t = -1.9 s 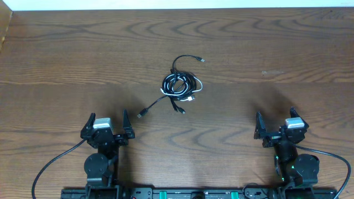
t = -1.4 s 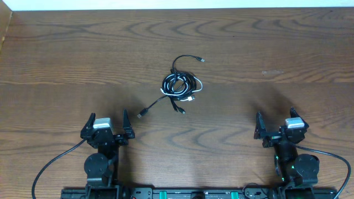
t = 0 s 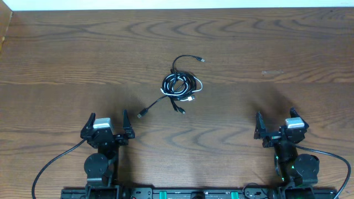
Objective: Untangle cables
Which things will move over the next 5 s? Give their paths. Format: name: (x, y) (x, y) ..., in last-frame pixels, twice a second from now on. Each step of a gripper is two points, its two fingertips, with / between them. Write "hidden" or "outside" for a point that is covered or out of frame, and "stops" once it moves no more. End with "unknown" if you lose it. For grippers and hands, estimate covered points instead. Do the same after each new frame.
robot's left gripper: (94, 115)/(124, 113) (93, 115)/(124, 113) (94, 115)/(124, 113) (94, 115)/(124, 113) (80, 109)/(116, 107) (77, 91)/(118, 96) (115, 79)/(145, 81) (140, 88)/(141, 88) (141, 94)/(147, 93) (141, 95)/(161, 89) (156, 91)/(177, 87)

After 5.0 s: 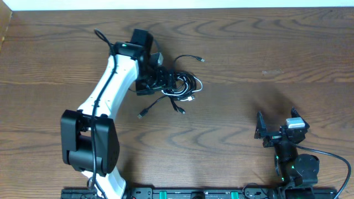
robot's left gripper: (156, 91)/(177, 87) (165, 90)/(189, 89) (165, 90)/(189, 89) (165, 90)/(189, 89) (165, 90)/(189, 89) (165, 90)/(189, 89) (166, 86)/(190, 85) (164, 84)/(189, 82) (157, 79)/(159, 79) (157, 84)/(158, 84) (156, 85)/(163, 83)
robot's right gripper: (259, 112)/(290, 109) (259, 112)/(290, 109) (259, 112)/(290, 109) (259, 112)/(290, 109) (259, 112)/(290, 109) (259, 112)/(290, 109) (259, 112)/(290, 109) (252, 115)/(282, 108) (258, 95)/(291, 84) (247, 87)/(254, 83) (227, 83)/(239, 80)

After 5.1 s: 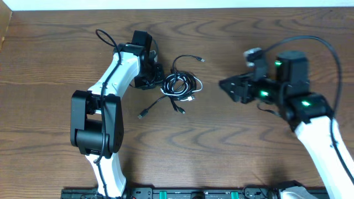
coiled black and white cable bundle: (179, 86) (179, 86) (178, 89) (181, 94) (197, 93) stops
robot's left gripper: (157, 84)/(164, 82) (158, 83)/(165, 81) (158, 83)/(165, 81) (156, 83)/(163, 82) (155, 84)/(163, 82) (162, 85)/(169, 83) (172, 86)/(180, 84) (173, 84)/(180, 83) (162, 84)/(168, 83) (156, 83)/(163, 82) (156, 83)/(163, 82)
robot's right gripper: (219, 82)/(231, 79) (195, 75)/(207, 75) (185, 87)/(195, 88) (199, 98)/(199, 98) (203, 84)/(212, 84) (195, 84)/(207, 83) (205, 80)/(218, 79) (202, 77)/(205, 77) (191, 79)/(194, 77) (190, 92)/(194, 88) (188, 85)/(192, 82)

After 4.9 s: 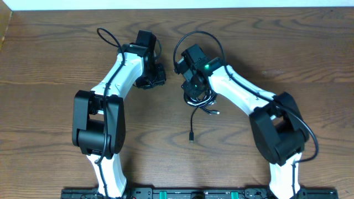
coiled black and white cable bundle: (200, 93) (200, 93) (200, 93) (199, 94) (199, 94) (197, 97) (194, 102) stops
robot's left gripper: (156, 83)/(163, 82) (155, 83)/(163, 82) (155, 83)/(163, 81) (155, 83)/(163, 82) (171, 88)/(178, 89) (182, 89)/(188, 92) (184, 90)/(190, 92) (183, 90)/(184, 90) (183, 91)/(184, 91) (183, 92)/(183, 92) (179, 92)/(180, 93)
robot's right gripper: (189, 89)/(192, 86) (191, 85)/(194, 82) (194, 86)/(197, 83) (195, 87)/(195, 87) (191, 87)/(191, 87) (189, 90)/(189, 90) (190, 96)/(190, 96) (191, 96)/(191, 96) (190, 97)/(193, 93) (187, 95)/(190, 91) (185, 87)/(187, 86)

